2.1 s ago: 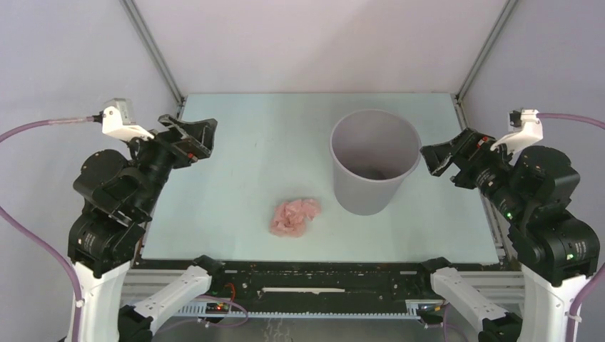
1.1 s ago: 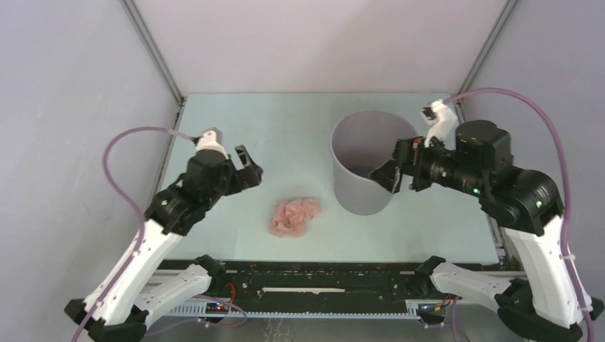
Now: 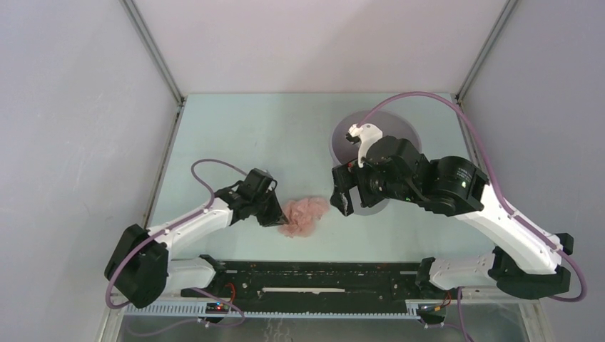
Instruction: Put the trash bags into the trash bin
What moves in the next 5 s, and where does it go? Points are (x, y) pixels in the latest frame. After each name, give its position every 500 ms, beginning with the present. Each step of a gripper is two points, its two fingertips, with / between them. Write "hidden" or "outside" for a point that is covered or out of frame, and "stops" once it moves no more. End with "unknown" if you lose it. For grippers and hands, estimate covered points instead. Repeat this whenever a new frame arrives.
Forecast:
pink plastic trash bag: (302, 215) (299, 190) (297, 167) (296, 165) (285, 175) (279, 181) (286, 184) (299, 185) (304, 182) (297, 175) (291, 166)
robot's left gripper: (287, 221)/(287, 221) (276, 185)/(276, 185) (278, 172)/(278, 172) (272, 171)/(272, 171) (235, 174)/(235, 174) (223, 185)/(223, 185) (228, 198)/(228, 198) (226, 191)/(253, 188) (262, 165)/(282, 166) (287, 178)/(305, 178) (285, 184)/(289, 183)
robot's right gripper: (333, 199)/(360, 184) (330, 198)/(355, 184) (317, 177)/(336, 168) (326, 166)/(326, 166) (335, 173)/(335, 173) (339, 173)/(339, 173) (343, 160)/(343, 160) (317, 170)/(317, 170) (289, 152)/(289, 152) (291, 151)/(291, 151) (294, 148)/(294, 148)

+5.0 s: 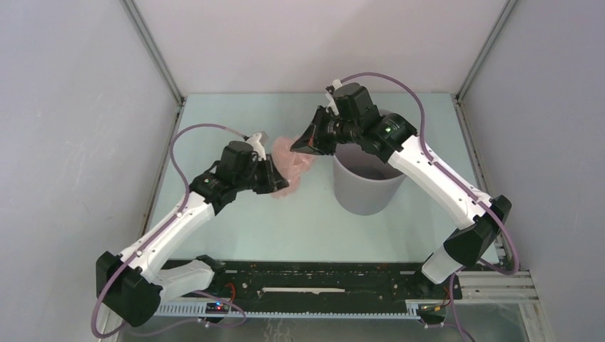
pink plastic trash bag: (290, 165) (278, 167) (275, 207) (282, 198) (281, 203) (282, 197) (293, 186) (295, 181) (298, 179) (284, 174) (277, 190)
robot's left gripper: (284, 183)/(287, 183) (261, 187)/(261, 187) (269, 199)/(269, 199) (273, 197)/(273, 197) (273, 197)/(273, 197) (266, 198)/(271, 198) (247, 208)/(261, 199) (261, 237)/(269, 223) (279, 222)/(285, 210) (253, 178)/(253, 178) (251, 204)/(251, 204)
robot's right gripper: (293, 148)/(293, 148) (307, 143)/(307, 143) (301, 163)/(312, 160) (288, 164)/(303, 164) (277, 157)/(293, 156) (283, 151)/(283, 151) (310, 142)/(310, 142) (311, 138)/(311, 138) (308, 139)/(308, 139) (307, 144)/(307, 144) (305, 170)/(305, 170)

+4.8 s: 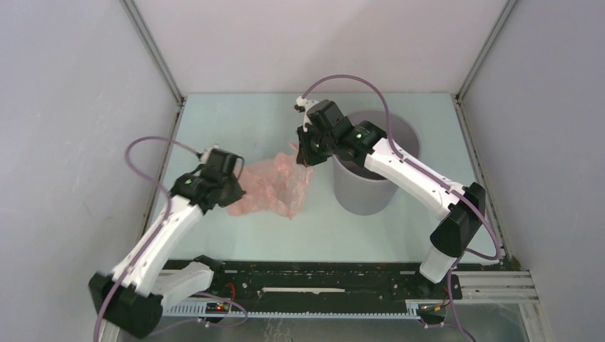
pink plastic trash bag: (273, 186) (285, 198) (289, 197) (291, 197) (292, 197) (291, 197) (289, 197) (275, 189) (261, 168) (259, 193) (254, 123)
robot's left gripper: (238, 195)/(238, 195) (242, 200)/(261, 194) (235, 230)/(241, 222) (248, 230)/(254, 219) (249, 223)/(255, 212) (254, 218)/(257, 211) (258, 219)/(259, 217) (229, 194)/(229, 194) (160, 126)/(160, 126) (224, 198)/(224, 198) (173, 124)/(173, 124)
robot's right gripper: (300, 160)/(300, 160) (315, 171)/(315, 171) (319, 170)/(319, 170) (319, 170)/(319, 170) (319, 170)/(319, 170) (318, 171)/(318, 171) (316, 170)/(316, 170) (309, 174)/(309, 174) (305, 134)/(305, 134) (300, 197)/(300, 197) (322, 103)/(322, 103)

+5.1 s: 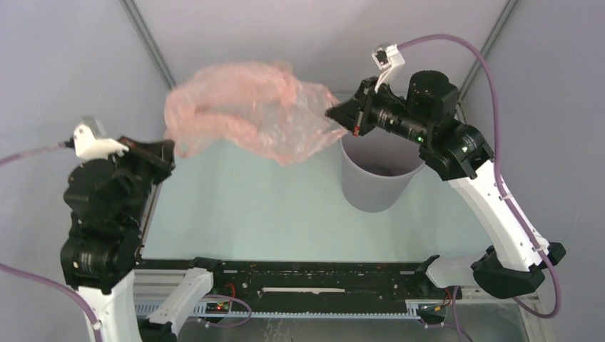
pink plastic trash bag: (253, 111) (276, 156) (277, 150) (277, 169) (279, 185) (281, 191) (284, 197) (273, 198) (272, 206) (272, 209) (272, 212)
robot's left gripper: (172, 136)/(172, 136) (197, 165)/(197, 165) (192, 146)/(192, 146) (216, 156)/(216, 156) (225, 163)/(225, 163) (235, 166)/(235, 166) (237, 164)/(237, 164) (230, 168)/(230, 168) (225, 190)/(225, 190) (222, 197)/(222, 197) (223, 198)/(223, 198)
robot's right gripper: (327, 110)/(327, 110) (338, 135)/(338, 135) (344, 136)/(344, 136) (322, 156)/(322, 156) (325, 170)/(325, 170) (321, 160)/(339, 149) (270, 182)/(286, 166) (289, 194)/(304, 183) (308, 201)/(324, 192) (306, 216)/(321, 208) (316, 225)/(327, 219)

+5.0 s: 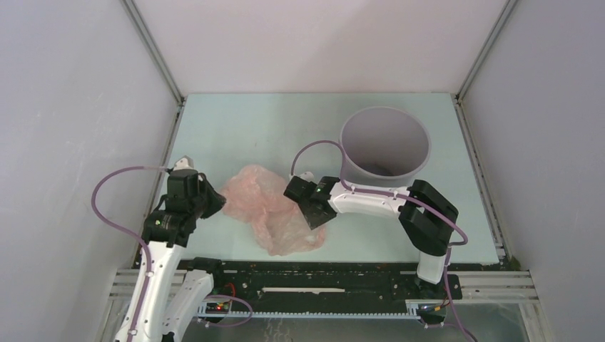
pink plastic trash bag: (272, 212) (280, 198) (294, 204) (298, 203) (301, 203) (301, 201) (269, 145) (250, 152) (247, 94) (255, 68) (259, 107)
robot's left gripper: (223, 198)/(223, 198) (229, 195)/(229, 195) (235, 211)/(245, 204) (235, 215)/(242, 209) (248, 214)/(257, 206) (250, 213)/(250, 213) (219, 169)/(219, 169) (215, 161)/(215, 161) (203, 106)/(203, 106) (241, 201)/(241, 201) (213, 101)/(213, 101)
robot's right gripper: (317, 224)/(325, 219) (321, 185)/(321, 185) (342, 194)/(342, 194) (350, 189)/(350, 189) (349, 189)/(349, 189) (346, 191)/(346, 191) (321, 163)/(321, 163) (313, 130)/(313, 130) (282, 119)/(282, 119) (309, 162)/(309, 162) (306, 121)/(306, 121)

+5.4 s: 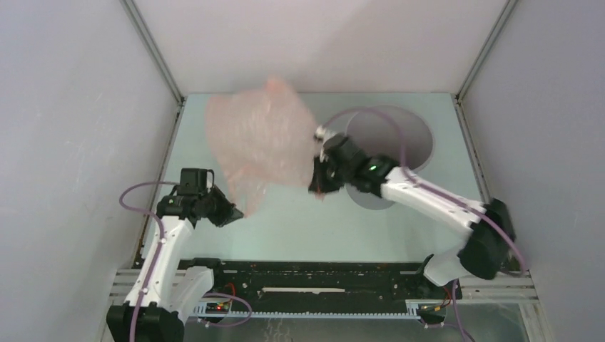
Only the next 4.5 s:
pink plastic trash bag: (262, 141) (265, 122) (263, 129) (259, 117) (267, 157) (237, 151) (250, 144) (265, 178) (275, 195) (277, 202)
robot's left gripper: (242, 213)/(242, 213) (231, 77)/(231, 77) (235, 191)/(235, 191) (229, 134)/(229, 134) (227, 118)/(227, 118) (238, 195)/(238, 195) (226, 145)/(226, 145) (239, 152)/(239, 152) (257, 154)/(257, 154) (259, 153)/(259, 153)
robot's right gripper: (310, 189)/(310, 189) (288, 106)/(288, 106) (301, 192)/(301, 192) (296, 138)/(296, 138) (289, 148)/(289, 148) (306, 198)/(306, 198) (299, 131)/(299, 131) (292, 161)/(292, 161) (270, 163)/(270, 163) (269, 163)/(274, 162)

